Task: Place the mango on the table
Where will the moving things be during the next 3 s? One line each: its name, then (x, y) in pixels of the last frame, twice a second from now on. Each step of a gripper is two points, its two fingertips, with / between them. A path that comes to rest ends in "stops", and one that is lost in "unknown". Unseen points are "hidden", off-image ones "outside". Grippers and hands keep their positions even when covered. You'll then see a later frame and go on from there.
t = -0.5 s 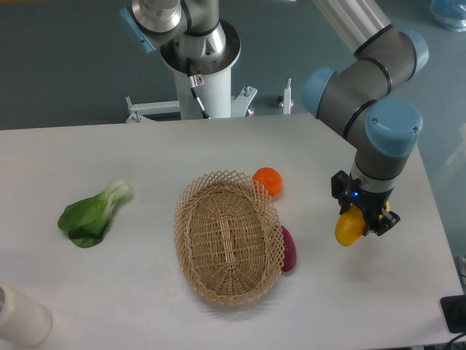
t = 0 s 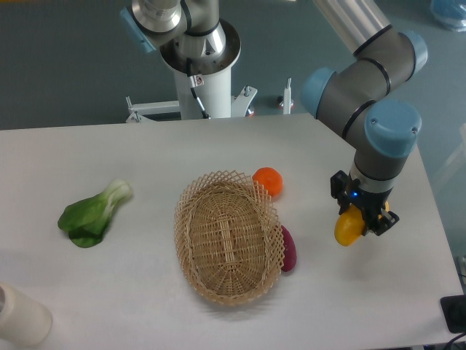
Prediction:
yellow mango: (357, 223) (354, 221) (351, 219) (346, 216) (335, 211) (323, 206) (317, 203)
robot gripper: (348, 213)/(366, 232) (345, 211)/(363, 230) (342, 209)/(360, 228) (338, 206)/(355, 225) (330, 198)/(346, 218) (321, 190)/(337, 211) (317, 186)/(331, 207)

